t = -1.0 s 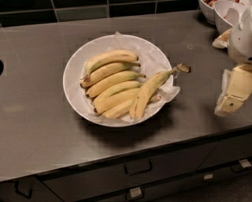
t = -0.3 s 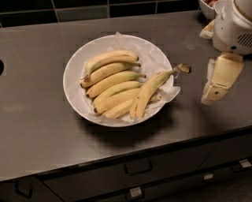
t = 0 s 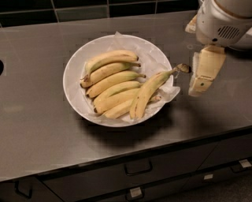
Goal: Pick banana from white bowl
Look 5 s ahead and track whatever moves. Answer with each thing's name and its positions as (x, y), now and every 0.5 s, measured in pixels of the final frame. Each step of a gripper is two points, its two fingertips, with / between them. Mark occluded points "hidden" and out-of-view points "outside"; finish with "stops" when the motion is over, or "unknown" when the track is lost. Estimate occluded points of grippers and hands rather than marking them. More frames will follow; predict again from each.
robot gripper: (193, 95)/(187, 30) (181, 93)/(171, 34) (173, 96)/(158, 39) (168, 101)/(147, 44) (163, 102)/(143, 50) (159, 101)/(142, 56) (158, 99)/(143, 58) (158, 99)/(144, 59) (158, 99)/(145, 64) (159, 99)/(146, 68) (158, 97)/(149, 76)

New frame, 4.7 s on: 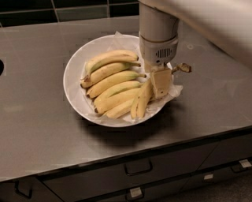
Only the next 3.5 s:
yellow banana with long stem: (152, 88) (151, 90) (149, 92) (148, 92) (149, 91) (152, 90) (154, 86) (158, 83)
robot gripper: (159, 98)/(148, 72) (158, 96)/(150, 78) (157, 96)/(151, 81) (157, 96)/(150, 81) (159, 94)/(153, 79) (162, 93)/(156, 75) (164, 90)/(158, 71) (169, 87)/(163, 67)

